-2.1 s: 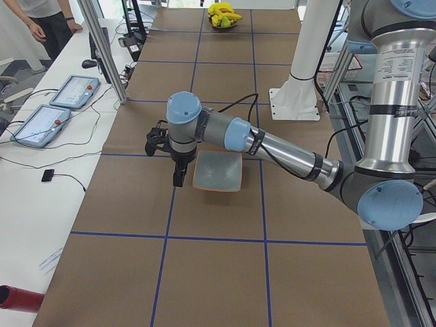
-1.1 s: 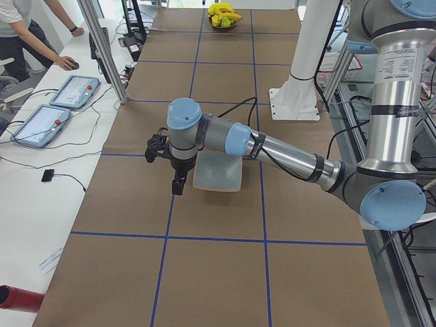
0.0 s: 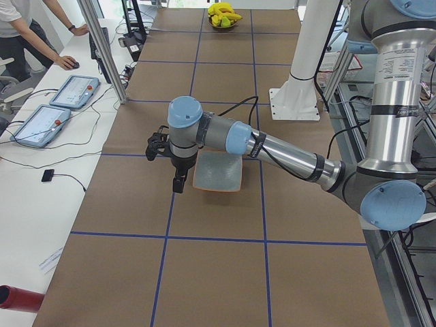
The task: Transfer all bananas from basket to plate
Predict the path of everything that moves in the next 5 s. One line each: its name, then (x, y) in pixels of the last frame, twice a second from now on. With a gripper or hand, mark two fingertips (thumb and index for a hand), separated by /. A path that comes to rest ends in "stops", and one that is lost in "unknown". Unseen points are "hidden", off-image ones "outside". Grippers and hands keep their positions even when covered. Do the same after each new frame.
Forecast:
hand on the right: (82, 34)/(89, 30) (81, 36)/(88, 33) (80, 38)/(87, 36) (80, 39)/(87, 39) (82, 39)/(88, 39) (85, 39)/(89, 40) (86, 38)/(90, 40) (83, 39)/(89, 39) (81, 39)/(87, 39) (83, 42)/(89, 42) (85, 45)/(91, 46)
robot's right gripper: (210, 4)/outside (214, 4)/outside (216, 1)/outside (219, 1)/outside (221, 2)/(221, 0) (223, 4)/(223, 2) (225, 5)/(224, 3) (225, 6)/(224, 5) (224, 6)/(224, 5) (221, 2)/(221, 1) outside

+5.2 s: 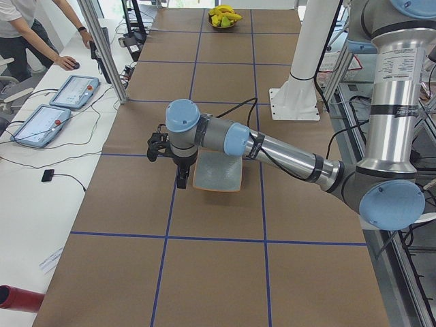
long yellow banana: hidden (195, 1) (196, 16) (198, 34) (198, 45) (198, 53) stops
hand on the right: (87, 46)/(92, 48) (84, 46)/(91, 46) (84, 46)/(91, 46) (84, 46)/(91, 46) (84, 46)/(91, 46) (84, 46)/(91, 46) (79, 44)/(85, 44) (74, 43)/(81, 43) stops
robot's left gripper: (183, 184)/(188, 161) (179, 156)/(181, 134) (180, 119)/(179, 100) (189, 92)/(186, 75) (196, 76)/(191, 60) (199, 65)/(194, 50) (199, 65)/(194, 50) (202, 63)/(195, 49) (203, 63)/(197, 50) (202, 61)/(198, 55) (202, 60)/(199, 54)
robot's right gripper: outside outside (199, 13)/(199, 13) (197, 32)/(198, 32) (205, 50)/(206, 50) (212, 55)/(213, 55) stops

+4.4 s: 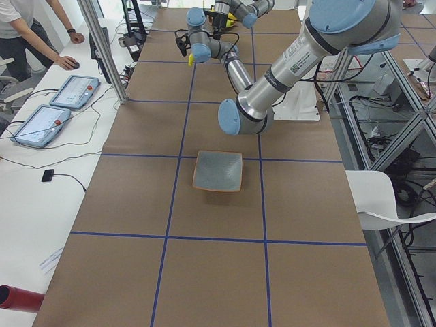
long yellow banana: (200, 52) (200, 52) (200, 54) (201, 67) (204, 103) (208, 138) (211, 166) (213, 169) (214, 173) stops
hand on the left: (75, 62)/(74, 67) (75, 62)/(75, 67) (75, 62)/(75, 67) (75, 62)/(74, 67) (74, 61)/(73, 67) (74, 61)/(73, 67) (67, 58)/(66, 64) (40, 49)/(40, 55) (13, 39)/(15, 45) outside outside
hand on the right: (74, 43)/(81, 42) (74, 43)/(81, 42) (74, 43)/(81, 42) (74, 42)/(81, 42) (75, 41)/(82, 40) (76, 39)/(83, 38) (74, 35)/(81, 34) (64, 23)/(69, 24) (53, 11)/(58, 14) (56, 8)/(60, 12) (62, 8)/(66, 11)
robot's left gripper: (202, 62)/(198, 52) (202, 60)/(199, 54) (202, 60)/(199, 54) (202, 73)/(200, 67) (198, 103)/(195, 97) (201, 154)/(200, 147) (203, 170)/(202, 163) (204, 176)/(202, 170) (208, 177)/(206, 171) (209, 182)/(208, 171) (211, 177)/(210, 162)
robot's right gripper: (214, 54)/(215, 55) (214, 54)/(215, 54) (216, 46)/(217, 48) (218, 39)/(219, 41) (212, 37)/(214, 36) (206, 37)/(210, 35) (204, 36)/(208, 33) (204, 36)/(207, 33) (203, 35)/(207, 33) (202, 33)/(206, 31) (201, 29)/(206, 27)

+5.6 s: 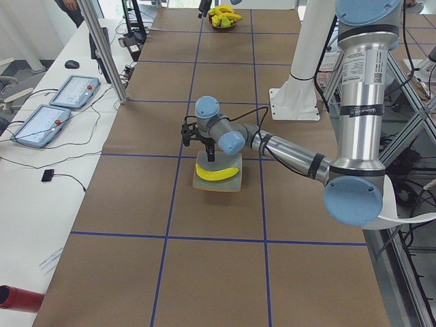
yellow banana with dark tip: (223, 10) (223, 10) (223, 10) (223, 9) (222, 9) (222, 9) (222, 9) (220, 7) (219, 5) (217, 3) (212, 3)
robot's left gripper: (208, 157)/(207, 139) (202, 157)/(202, 138) (202, 156)/(201, 137) (201, 155)/(201, 136) (202, 154)/(201, 135) (202, 154)/(201, 134) (202, 153)/(202, 134) (201, 152)/(201, 132) stops
robot's right gripper: (203, 15)/(207, 14) (213, 5)/(214, 1) (222, 7)/(223, 1) (228, 9)/(228, 2) (228, 10)/(229, 4) (229, 11)/(230, 5) (229, 11)/(230, 6) (229, 11)/(230, 8) (227, 9)/(228, 6) (226, 4)/(227, 1) outside

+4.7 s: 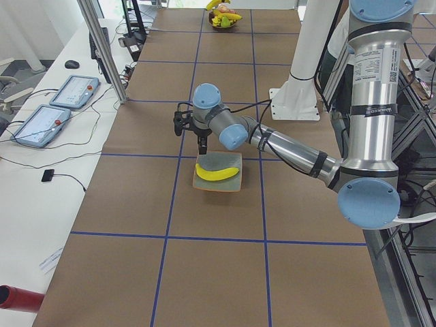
yellow banana with dark tip: (217, 2) (209, 3) (202, 4) (197, 22) (194, 38) (192, 51) stops
hand on the right: outside outside outside (345, 152)/(341, 154) (348, 156)/(344, 156) (352, 162)/(347, 160) stops
robot's left gripper: (201, 151)/(201, 132) (198, 146)/(197, 127) (186, 120)/(182, 102) (188, 94)/(182, 78) (192, 77)/(185, 61) (193, 65)/(186, 50) (191, 62)/(183, 47) (190, 62)/(182, 47) (190, 61)/(184, 49) (189, 58)/(186, 51) (189, 60)/(185, 53)
robot's right gripper: (224, 2)/outside outside (212, 3)/(213, 2) (201, 21)/(203, 21) (203, 45)/(206, 45) (203, 50)/(206, 51) (203, 51)/(207, 52) (203, 49)/(207, 51) (203, 48)/(207, 50) (202, 48)/(207, 50) (203, 40)/(211, 45)

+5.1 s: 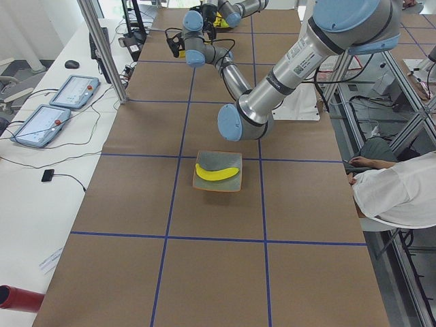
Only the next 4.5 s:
yellow banana with dark tip: (194, 52) (199, 81) (204, 109) (205, 131) (206, 152) (208, 158) (210, 162) (211, 166) stops
robot's left gripper: (189, 61)/(186, 54) (196, 82)/(193, 75) (202, 117)/(199, 109) (202, 141)/(199, 134) (202, 161)/(199, 154) (203, 168)/(200, 160) (204, 168)/(201, 161) (205, 169)/(201, 159) (206, 167)/(201, 151) (204, 154)/(200, 136)
robot's right gripper: (203, 38)/(211, 43) (204, 26)/(209, 30) (202, 25)/(207, 26) (201, 23)/(206, 24) (200, 22)/(205, 23) (200, 22)/(205, 23) (200, 22)/(205, 23) (200, 22)/(205, 23) (199, 18)/(204, 20) (205, 14)/(209, 14)

